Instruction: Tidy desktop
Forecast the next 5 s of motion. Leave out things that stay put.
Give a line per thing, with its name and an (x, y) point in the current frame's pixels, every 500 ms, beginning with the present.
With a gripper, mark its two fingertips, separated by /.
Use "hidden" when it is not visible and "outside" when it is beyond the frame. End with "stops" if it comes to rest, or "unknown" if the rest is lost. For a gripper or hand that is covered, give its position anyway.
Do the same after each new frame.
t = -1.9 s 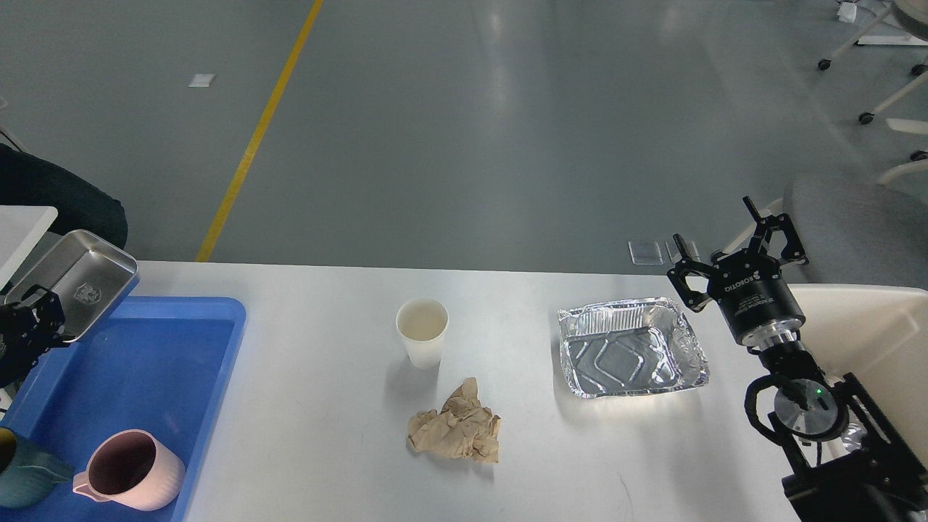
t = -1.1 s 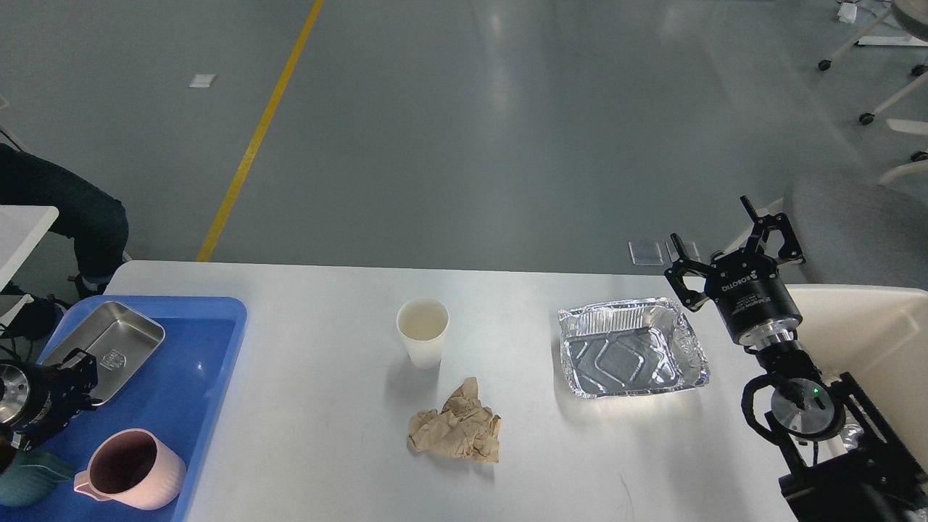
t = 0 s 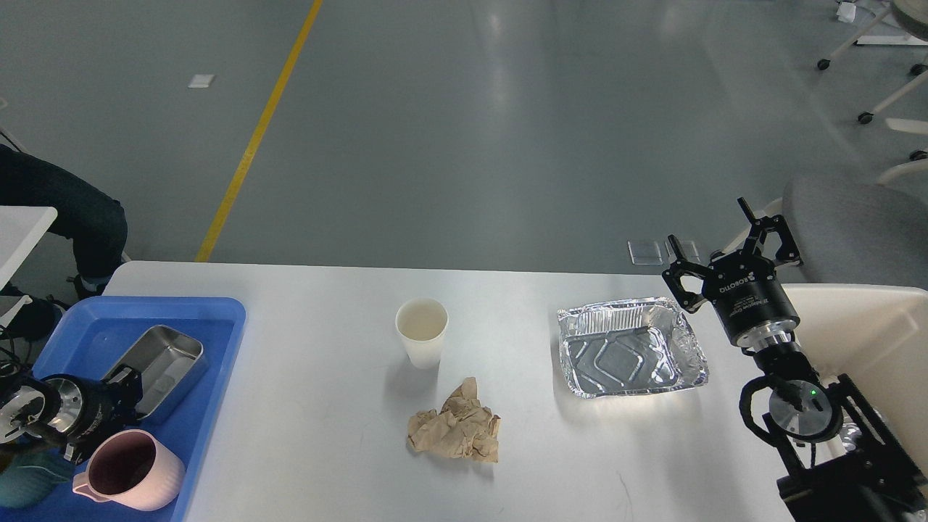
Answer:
robot's left gripper: (139, 413)/(132, 424) (155, 355)/(125, 412) (171, 234)/(164, 298) (263, 95)/(306, 161) (298, 154)/(351, 190) (316, 171)/(369, 201) (310, 195)/(363, 223) (312, 201)/(363, 230) (317, 209)/(368, 240) (324, 210)/(374, 243) (329, 217)/(378, 250)
robot's right gripper: (736, 194)/(673, 228) (736, 194)/(673, 229) (736, 192)/(673, 226) (724, 199)/(664, 234) (720, 203)/(659, 237) (734, 191)/(665, 220) (730, 218)/(664, 245) (761, 246)/(700, 279) (811, 279)/(809, 333) (883, 259)/outside (877, 260)/outside

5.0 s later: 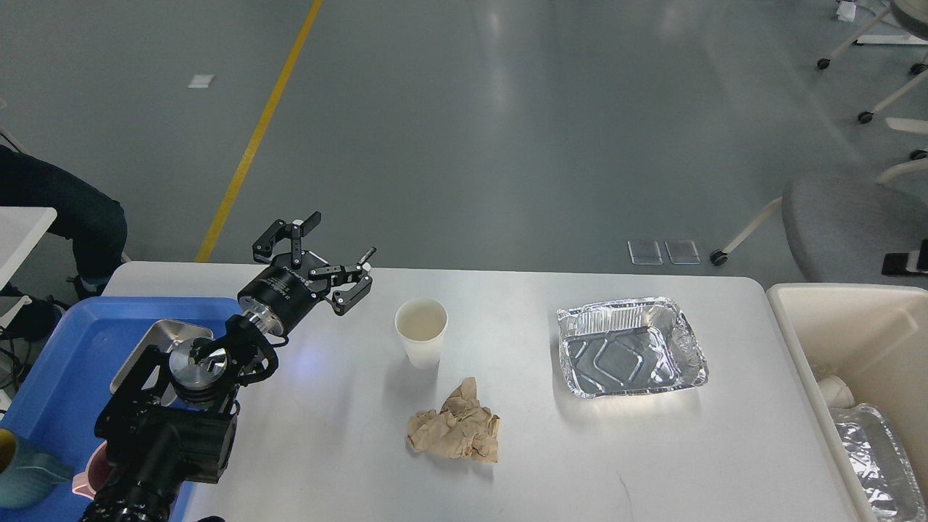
robot's left gripper: (328, 217)/(378, 250) (336, 220)/(384, 254) (336, 224)/(384, 258) (335, 234)/(383, 268) (341, 235)/(388, 269) (339, 249)/(386, 282) (338, 254)/(385, 287) (338, 256)/(385, 290) (336, 262)/(383, 295) stops
robot's right gripper: (877, 260)/outside (888, 256)/outside (855, 286)/(915, 305) (738, 287)/(790, 300) (703, 325)/(757, 327) (655, 327)/(707, 326) (643, 328)/(693, 329) (654, 335)/(706, 333) (661, 337)/(712, 335) (639, 344)/(689, 343) (646, 343)/(681, 343)

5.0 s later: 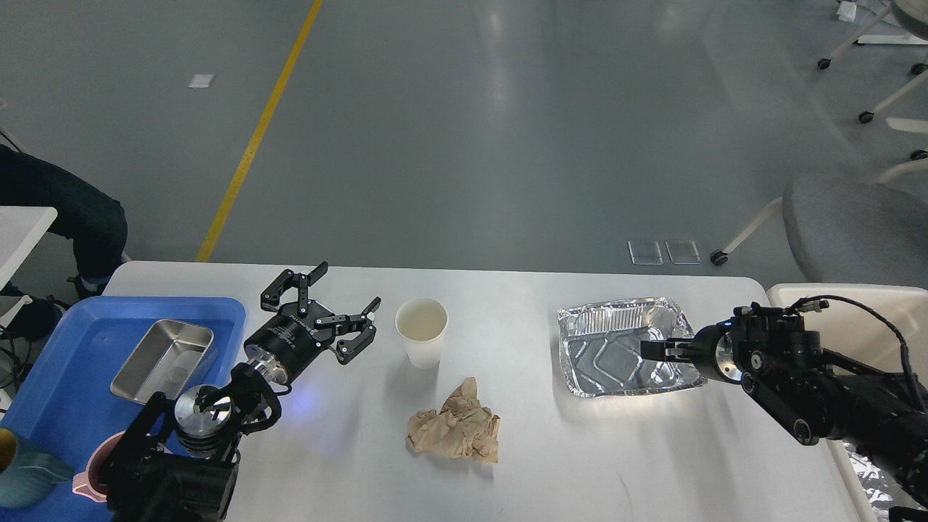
aluminium foil tray: (631, 348) (620, 349) (626, 337) (654, 309) (652, 266) (603, 281) (594, 333) (550, 344) (524, 342) (537, 341) (552, 339)
robot's left gripper: (334, 266)/(381, 299) (332, 266)/(379, 299) (331, 266)/(377, 299) (331, 260)/(378, 293) (323, 261)/(370, 295) (323, 267)/(369, 301) (327, 267)/(372, 303) (336, 274)/(379, 312) (323, 259)/(367, 299) (306, 230)/(354, 274) (301, 254)/(336, 306)
robot's right gripper: (647, 343)/(680, 342) (658, 359)/(665, 358) (658, 362)/(658, 362) (702, 330)/(702, 330) (698, 287)/(698, 287) (639, 299)/(639, 299) (638, 352)/(638, 352) (596, 355)/(596, 355) (570, 356)/(570, 356) (586, 354)/(586, 354) (599, 355)/(599, 355)

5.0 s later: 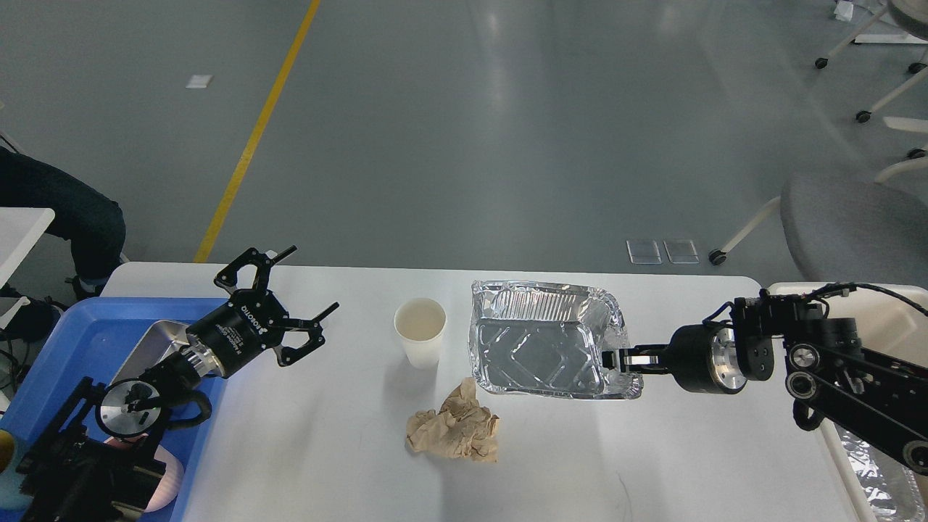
aluminium foil tray: (552, 339) (555, 339) (558, 341) (560, 342) (562, 343) (564, 325) (566, 309) (567, 307) stops
robot's left gripper: (301, 253)/(337, 305) (273, 258)/(292, 315) (212, 176)/(248, 225) (197, 170)/(236, 213) (271, 203)/(291, 248) (251, 284)/(228, 318) (102, 302)/(56, 329) (39, 278)/outside (134, 240)/(77, 267) (343, 274)/(292, 288) (415, 296)/(365, 308)
robot's right gripper: (599, 355)/(599, 355) (602, 354)/(602, 354) (605, 355)/(605, 355) (606, 357)/(606, 357) (611, 360)/(611, 360) (612, 338)/(612, 338) (612, 327)/(612, 327) (612, 325)/(612, 325) (615, 320)/(615, 320) stops

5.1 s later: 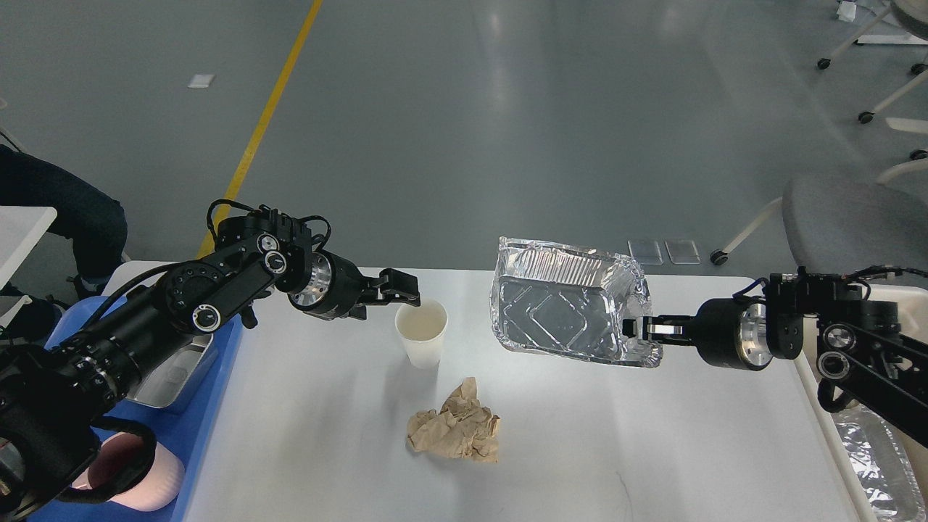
aluminium foil tray: (571, 303) (572, 306) (573, 307) (574, 309) (574, 310) (569, 324) (566, 330) (557, 329) (550, 307) stops
white paper cup: (422, 332) (422, 332) (421, 333) (407, 325) (365, 298) (368, 182) (487, 91) (588, 167) (568, 260) (559, 281) (566, 276)
robot's left gripper: (416, 298)/(366, 310) (415, 312)/(366, 324) (413, 332)/(392, 336) (392, 327)/(392, 327) (348, 298)/(348, 298) (339, 144)/(339, 144) (471, 83)/(471, 83) (580, 183)/(580, 183) (545, 253)/(545, 253) (536, 275)/(536, 275) (554, 258)/(528, 258)
robot's right gripper: (619, 322)/(619, 322) (619, 324)/(619, 324) (619, 325)/(619, 325) (620, 329)/(620, 329) (621, 329)/(621, 329) (612, 345)/(612, 345) (611, 349)/(611, 349) (600, 345)/(600, 345) (597, 323)/(597, 323) stops

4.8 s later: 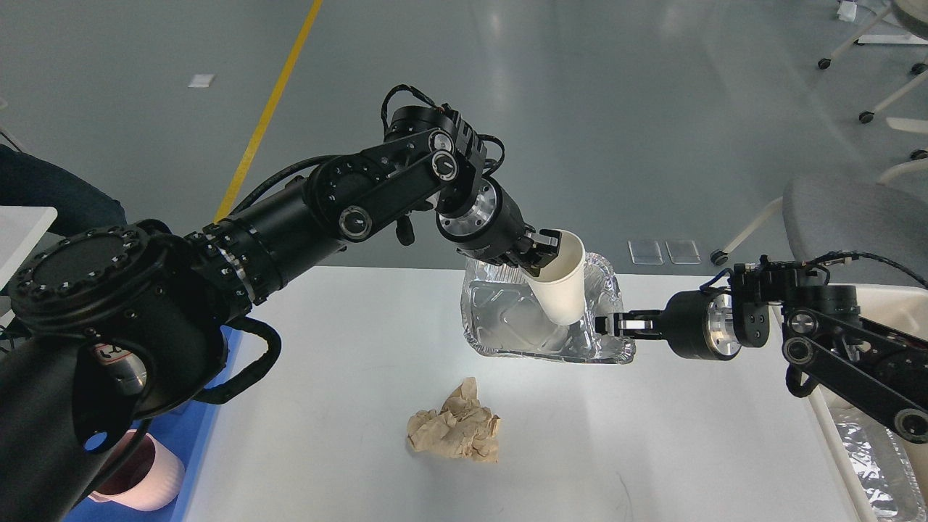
aluminium foil tray: (545, 303) (545, 303) (545, 309) (547, 310) (559, 311) (567, 315) (572, 314) (575, 319) (575, 327) stops
white paper cup: (557, 277) (585, 273) (602, 288) (596, 286) (607, 287) (614, 290) (618, 293) (622, 298) (623, 306) stops
robot's left gripper: (541, 265)/(530, 265) (574, 246)/(528, 248) (587, 197)/(525, 209) (540, 122)/(485, 153) (378, 76)/(344, 116) (247, 139)/(227, 178) (36, 231)/outside (120, 269)/(75, 299) (406, 323)/(360, 336) (470, 405)/(420, 404) (490, 412)/(441, 412)
robot's right gripper: (592, 320)/(592, 320) (593, 320)/(593, 320) (593, 326)/(593, 326) (594, 326)/(594, 326) (607, 327)/(607, 327) (613, 332)/(613, 332) (620, 330)/(620, 330) (624, 330)/(624, 330) (623, 343)/(623, 343) stops

